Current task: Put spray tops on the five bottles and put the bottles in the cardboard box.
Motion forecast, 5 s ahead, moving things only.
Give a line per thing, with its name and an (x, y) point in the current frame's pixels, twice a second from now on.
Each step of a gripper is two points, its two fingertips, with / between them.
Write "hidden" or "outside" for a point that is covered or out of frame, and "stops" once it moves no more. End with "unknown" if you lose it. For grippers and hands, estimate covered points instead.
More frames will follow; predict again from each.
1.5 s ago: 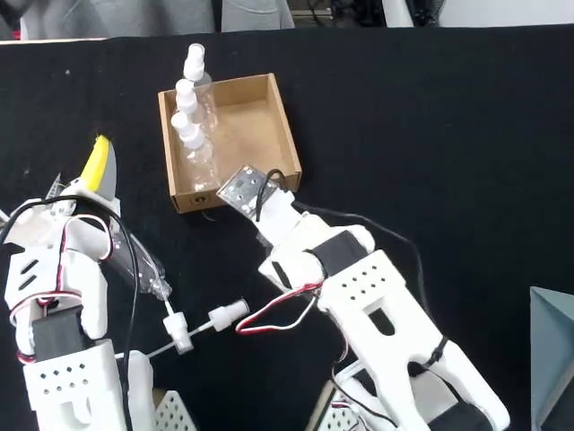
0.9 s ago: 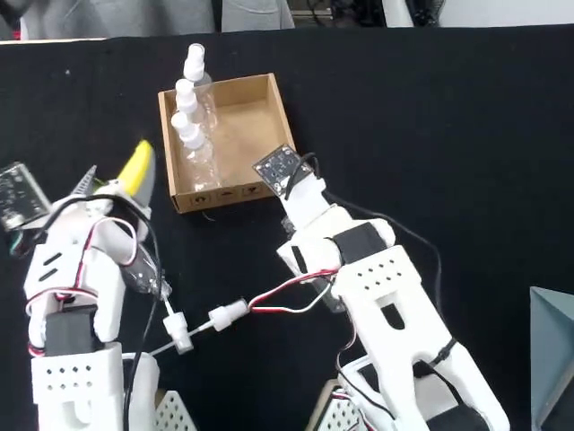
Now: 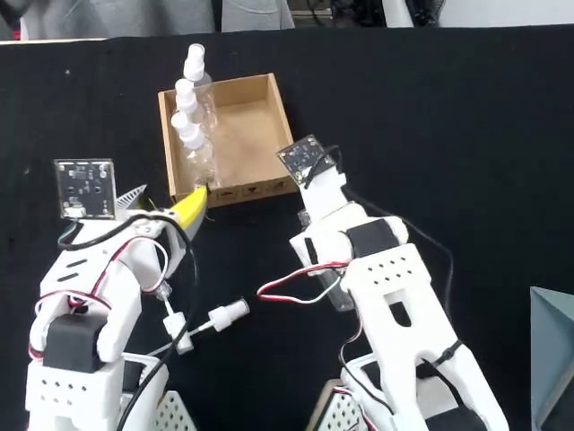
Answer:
clear plastic bottle: (326, 263) (331, 257) (335, 252) (343, 244) (346, 242) (355, 238) (363, 233) stops
left gripper: (205, 186)/(147, 185) (221, 214)/(165, 210) (236, 242)/(184, 236) (246, 258)/(196, 249) (256, 279)/(210, 262) (254, 293)/(213, 273) (249, 303)/(213, 281) (246, 316)/(215, 292) (240, 330)/(215, 302) stops
right gripper: (308, 265)/(341, 250) (312, 258)/(346, 246) (316, 251)/(351, 241) (324, 242)/(359, 235) (327, 239)/(363, 233) (336, 234)/(372, 232) (345, 229)/(381, 229) stops

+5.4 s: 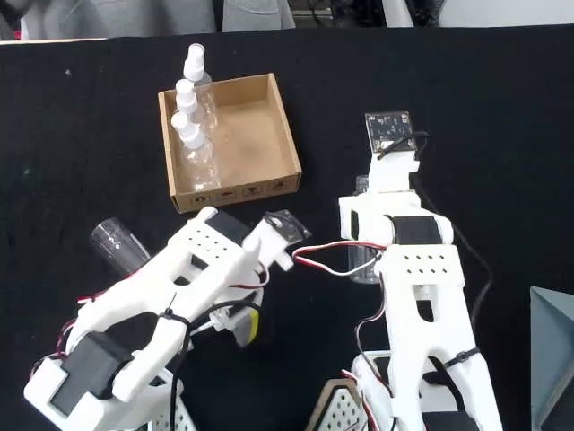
white spray top with tube: (211, 323) (212, 327) (211, 326) (210, 325) (211, 321) (220, 303) (226, 292) (225, 286) (222, 284) (220, 285) (217, 287)
left gripper: (248, 340)/(221, 308) (246, 345)/(222, 311) (240, 338)/(222, 310) (235, 331)/(223, 310) (236, 325)/(225, 306) (246, 306)/(235, 286) (256, 291)/(244, 272) (260, 281)/(247, 263) (260, 275)/(246, 258) stops

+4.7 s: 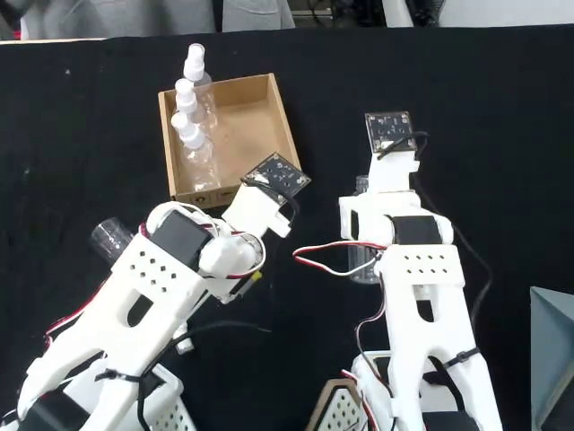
clear plastic bottle: (363, 233) (366, 228) (368, 223) (369, 222) (369, 222) (369, 222) (363, 220) (356, 218) (355, 220) stops
white spray top with tube: (219, 286) (216, 288) (213, 290) (209, 293) (209, 293) (206, 288) (205, 265) (204, 241) (201, 225) (190, 209) (185, 195)
left gripper: (259, 277)/(244, 260) (259, 275)/(242, 259) (258, 273)/(241, 258) (256, 268)/(237, 254) (256, 268)/(237, 254) (253, 261)/(233, 249) (243, 243)/(221, 233) (233, 225)/(210, 218) (229, 208)/(203, 202) (216, 192)/(184, 185) (208, 177)/(173, 172)
right gripper: (345, 229)/(381, 229) (347, 219)/(384, 219) (348, 209)/(386, 209) (348, 207)/(387, 207) (348, 207)/(387, 207) (348, 207)/(387, 207) (341, 205)/(381, 204) (334, 203)/(376, 200) (332, 205)/(374, 200) stops

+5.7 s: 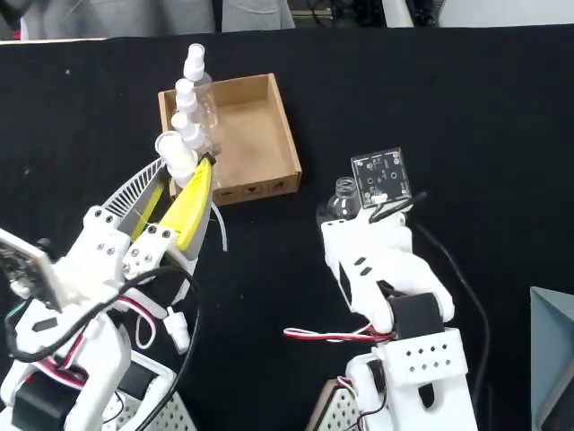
clear plastic bottle: (346, 224) (346, 224) (338, 225) (336, 227) (335, 228) (329, 231) (323, 236) (312, 242) (304, 245) (297, 246) (292, 247)
white spray top with tube: (189, 176) (187, 173) (174, 170) (174, 170) (175, 170) (175, 170) (176, 170) (164, 166) (154, 159) (153, 154) (158, 156)
left gripper: (209, 156)/(171, 157) (207, 154)/(170, 159) (187, 146)/(153, 155) (187, 145)/(153, 156) (186, 144)/(153, 157) (186, 143)/(153, 157) (186, 143)/(153, 157) (170, 140)/(140, 154) (154, 133)/(128, 150) (151, 129)/(126, 148) (157, 130)/(131, 148)
right gripper: (322, 208)/(363, 202) (322, 208)/(363, 202) (313, 212)/(354, 203) (312, 213)/(352, 204) (310, 215)/(351, 205) (305, 219)/(345, 207) (298, 225)/(337, 210) (286, 233)/(323, 214) (276, 238)/(311, 215) (269, 240)/(303, 215) (263, 240)/(296, 214)

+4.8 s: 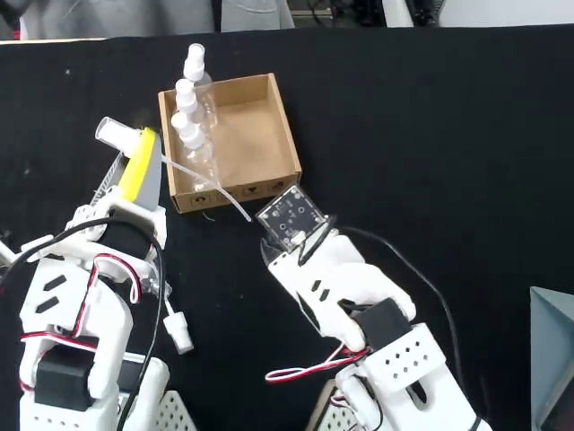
white spray top with tube: (153, 154) (164, 159) (170, 159) (175, 157) (177, 158) (182, 161) (186, 163) (188, 165) (206, 175) (230, 191) (249, 207)
left gripper: (152, 128)/(126, 146) (165, 132)/(139, 150) (171, 132)/(145, 150) (176, 131)/(149, 149) (178, 131)/(152, 149) (183, 134)/(156, 152) (187, 137)/(161, 154) (190, 138)/(163, 155) (209, 149)/(182, 165) (235, 167)/(208, 179) (257, 184)/(230, 191)
right gripper: (265, 242)/(298, 215) (262, 239)/(294, 212) (258, 242)/(290, 213) (252, 246)/(283, 215) (252, 246)/(283, 215) (253, 245)/(283, 214) (254, 245)/(283, 213) (255, 243)/(284, 212) (255, 242)/(284, 211) (256, 240)/(286, 210) (257, 238)/(290, 209)

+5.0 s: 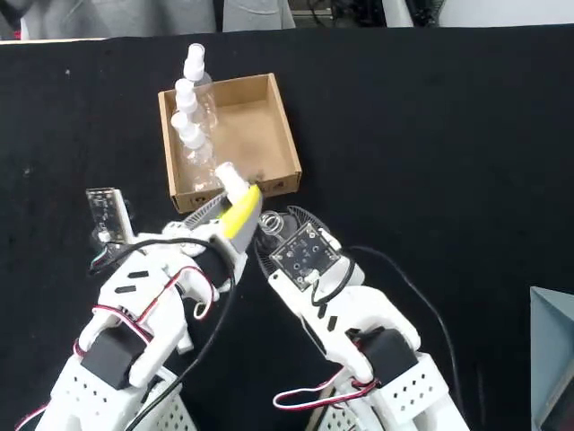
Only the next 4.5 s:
clear plastic bottle: (288, 245) (289, 246) (289, 246) (290, 246) (290, 246) (290, 246) (300, 240) stops
white spray top with tube: (249, 207) (259, 214) (261, 215) (272, 230) (274, 230) (275, 231) (288, 223) (291, 224) stops
left gripper: (257, 184)/(230, 191) (267, 197)/(239, 199) (269, 198)/(240, 200) (290, 206)/(245, 205) (276, 198)/(233, 199) (252, 184)/(212, 188) (258, 195)/(213, 193) (274, 208)/(227, 201) stops
right gripper: (257, 238)/(290, 209) (259, 239)/(290, 210) (259, 239)/(290, 210) (260, 239)/(291, 209) (260, 239)/(291, 209) (259, 238)/(290, 209) (271, 231)/(304, 205) stops

